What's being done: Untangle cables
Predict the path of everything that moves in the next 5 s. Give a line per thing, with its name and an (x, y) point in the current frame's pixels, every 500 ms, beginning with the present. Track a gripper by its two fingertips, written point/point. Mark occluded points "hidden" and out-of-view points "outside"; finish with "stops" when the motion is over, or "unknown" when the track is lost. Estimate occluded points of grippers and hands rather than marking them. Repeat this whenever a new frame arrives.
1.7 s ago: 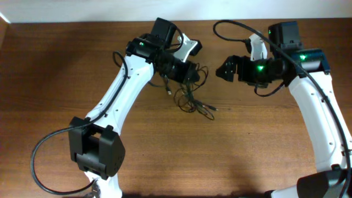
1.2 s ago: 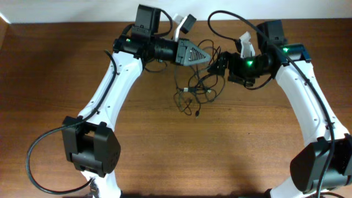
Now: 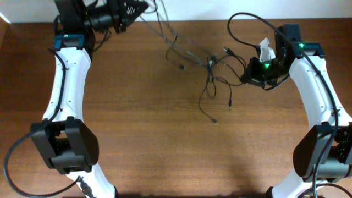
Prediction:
short black USB cable: (224, 69) (239, 62) (226, 67) (214, 73) (215, 73) (217, 73) (210, 75) (204, 76) (197, 78) (187, 67) (132, 56)
long black USB cable: (190, 58) (179, 71) (172, 88) (165, 105) (170, 107) (177, 111) (175, 109) (172, 107) (169, 106) stops
thin black cable: (195, 67) (184, 76) (181, 87) (177, 99) (185, 102) (191, 103) (185, 100) (179, 96) (172, 92) stops
robot's left gripper: (146, 7)/(146, 7) (107, 61)/(107, 61) (119, 60)/(119, 60) (154, 63)/(172, 71) (197, 89)/(203, 100) (199, 98)/(199, 98) (152, 74)/(152, 74) (150, 66)/(171, 73) (178, 47)/(188, 63) (189, 53)/(189, 53) (119, 44)/(119, 44)
robot's right gripper: (242, 80)/(242, 80) (264, 70)/(264, 70) (261, 72)/(261, 72) (234, 72)/(234, 72) (233, 71)/(233, 71) (235, 71)/(235, 71) (240, 75)/(240, 75) (220, 73)/(220, 73) (218, 73)/(218, 73) (208, 78)/(211, 77) (219, 74)/(236, 74)

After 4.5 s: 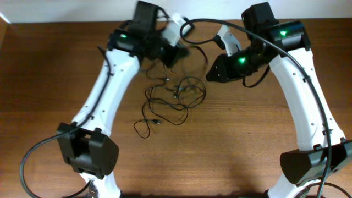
short black USB cable: (187, 67) (132, 56) (27, 122) (25, 129) (12, 133) (5, 136) (1, 139) (1, 139) (1, 139) (1, 139) hidden
long black USB cable: (169, 106) (169, 106) (169, 106) (169, 106) (169, 106) (169, 106) (169, 106) (171, 102) (173, 96) (175, 91) (167, 90)
thin black cable: (172, 91) (172, 91) (172, 91) (172, 91) (172, 91) (172, 91) (172, 91) (174, 89) (175, 86) (177, 84) (182, 81)
robot's left gripper: (189, 53)/(189, 53) (119, 44)/(119, 44) (2, 125)/(2, 125) outside/(1, 135) outside (7, 105)/(20, 82) (133, 75)/(157, 78) (132, 119)/(144, 119) (132, 131)/(142, 131) (145, 84)/(145, 84) (139, 21)/(139, 21)
robot's right gripper: (208, 78)/(211, 77) (219, 74)/(236, 74) (219, 74)/(237, 73) (219, 74)/(237, 74) (218, 77)/(236, 77) (218, 77)/(236, 77) (238, 69)/(256, 73) (240, 69)/(258, 73) (240, 69)/(258, 73) (239, 69)/(257, 73) (211, 67)/(227, 68)

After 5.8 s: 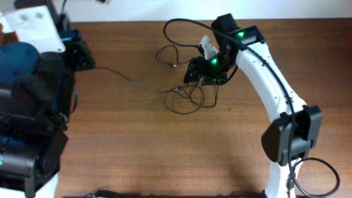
long black USB cable: (154, 88) (144, 95) (166, 104) (173, 104) (173, 103) (165, 99) (104, 58) hidden hidden hidden (31, 83)
robot's left gripper: (64, 19)/(64, 19) (82, 59)/(82, 59) (171, 85)/(171, 85) (174, 88)/(181, 93) (175, 82)/(183, 90) (171, 90)/(171, 90) (106, 25)/(106, 25) outside (5, 80)/(6, 79) (10, 107)/(32, 87) (9, 61)/(40, 42)
robot's right gripper: (185, 81)/(201, 83) (182, 83)/(199, 85) (206, 76)/(223, 81) (207, 77)/(223, 81) (207, 78)/(224, 81) (207, 78)/(224, 81) (207, 78)/(224, 81) (207, 77)/(224, 81) (208, 79)/(225, 82) (208, 79)/(225, 82) (207, 81)/(226, 85)

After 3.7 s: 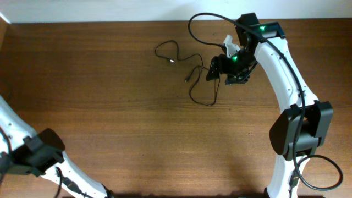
thin black cable: (190, 73) (190, 73) (190, 73) (190, 73) (190, 73) (190, 73) (190, 73) (190, 73) (191, 73) (202, 77) (215, 89)
robot's left gripper: outside outside/(17, 84) (12, 97)/(33, 77) (50, 47)/(83, 36) (152, 36)/(178, 44) (159, 46)/(173, 46) (161, 62)/(172, 58) (166, 60)/(172, 57) (166, 65)/(170, 64) (165, 68)/(166, 69) (210, 88)/(212, 89)
robot's right gripper: (208, 78)/(225, 82) (208, 79)/(225, 82) (208, 79)/(225, 83) (215, 75)/(235, 79) (253, 68)/(275, 75) (253, 68)/(275, 75) (249, 78)/(270, 85) stops

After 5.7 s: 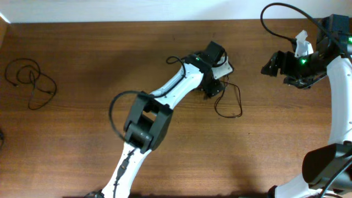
thin black cable: (219, 95) (219, 95) (199, 93) (127, 49) (48, 29) (40, 41) (59, 59) (60, 64) stops
robot's left gripper: (207, 74)/(218, 90) (207, 83)/(214, 94) (200, 83)/(200, 83) (110, 10)/(110, 10) outside (36, 3)/(36, 3) (45, 50)/(71, 43) (11, 47)/(48, 34) (15, 52)/(51, 39) stops
robot's right gripper: (262, 71)/(283, 80) (262, 72)/(283, 81) (262, 73)/(283, 82) (262, 73)/(283, 82) (262, 75)/(283, 84) (262, 75)/(283, 84) (262, 76)/(283, 85) (266, 77)/(288, 86) (278, 108)/(311, 113) (273, 91)/(311, 82) (248, 119)/(278, 111)

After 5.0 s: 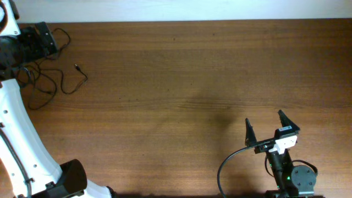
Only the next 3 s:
robot's left gripper: (15, 52)/(52, 39) (15, 52)/(52, 39) (16, 52)/(52, 39) (61, 85)/(95, 79) (89, 118)/(119, 115) (91, 123)/(121, 120) (91, 123)/(121, 120)

